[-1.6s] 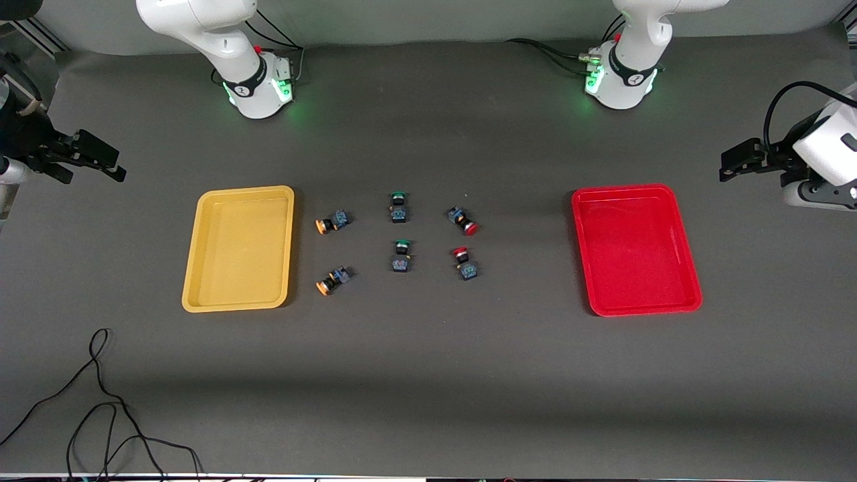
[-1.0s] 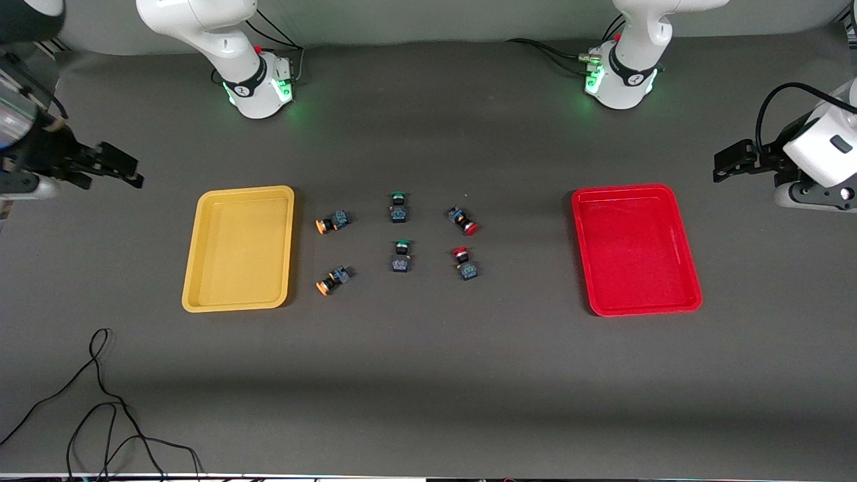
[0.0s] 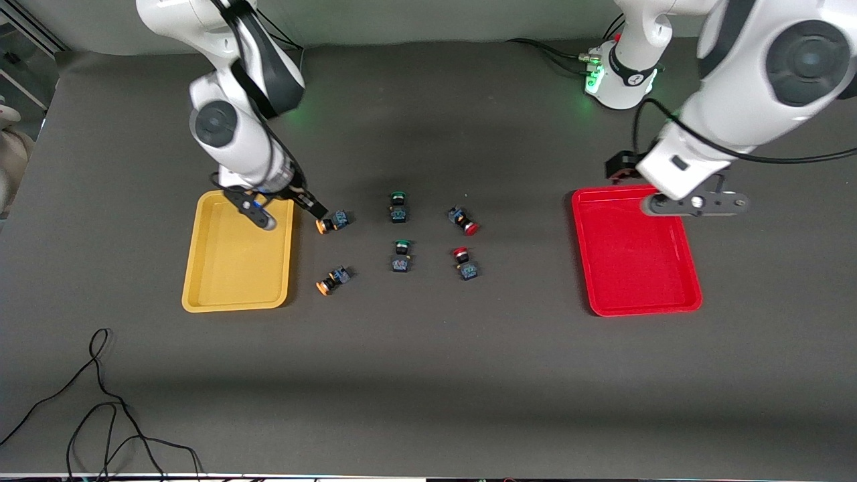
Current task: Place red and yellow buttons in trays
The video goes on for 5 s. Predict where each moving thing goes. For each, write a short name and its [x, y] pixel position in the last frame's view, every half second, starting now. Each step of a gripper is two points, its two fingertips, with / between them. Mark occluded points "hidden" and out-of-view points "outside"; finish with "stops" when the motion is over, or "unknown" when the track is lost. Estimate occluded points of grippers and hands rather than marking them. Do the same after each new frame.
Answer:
yellow push button: [332, 222] [332, 222] [332, 223] [321, 223] [242, 204] [211, 208] [225, 219] hidden hidden hidden hidden
red push button: [462, 220] [462, 220] [462, 220] hidden hidden hidden hidden hidden hidden [608, 245] hidden
robot's left gripper: [615, 180]/[667, 178] [516, 171]/[563, 158] [453, 192]/[493, 178] [445, 216]/[479, 203] [446, 229]/[476, 217] [453, 228]/[465, 222] [485, 228]/[497, 224] [595, 221]/[609, 220] [604, 247]/[617, 248] [604, 247]/[636, 249] [593, 254]/[634, 251]
robot's right gripper: [296, 192]/[322, 214] [322, 211]/[343, 233] [337, 220]/[350, 233] [333, 218]/[342, 228] [236, 198]/[248, 207] [208, 204]/[219, 212] [227, 216]/[238, 224] [232, 215]/[251, 230] [273, 227]/[295, 248] [313, 255]/[333, 277] [321, 267]/[339, 287]

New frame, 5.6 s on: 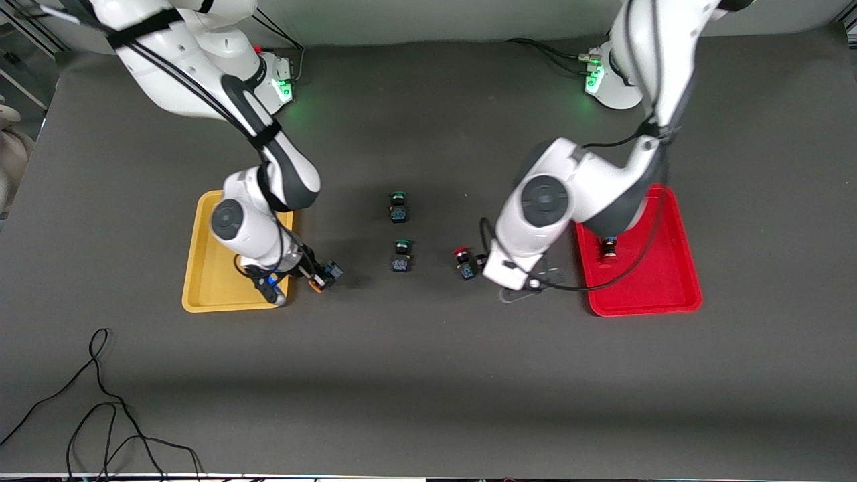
yellow push button: [325, 277] [248, 262] [237, 261] [237, 261] [237, 261] [248, 269] [254, 274] stops
red push button: [465, 264] hidden hidden hidden [595, 256] [632, 251] [653, 248] stops
robot's left gripper: [485, 272]/[522, 258] [461, 283]/[492, 267] [461, 282]/[485, 269] [469, 281]/[482, 274] [547, 278]/[563, 273] [640, 263]/[657, 262] [645, 258]/[662, 259] [660, 255]/[700, 256] [708, 210]/[757, 212] [722, 183]/[777, 187] [711, 182]/[768, 188]
robot's right gripper: [324, 275]/[331, 283] [232, 262]/[240, 269] [235, 262]/[244, 268] [235, 262]/[244, 268] [235, 262]/[244, 268] [232, 265]/[248, 276] [217, 266]/[243, 283] [176, 227]/[210, 239] [136, 173]/[179, 175] [137, 170]/[183, 171] [132, 167]/[181, 166]

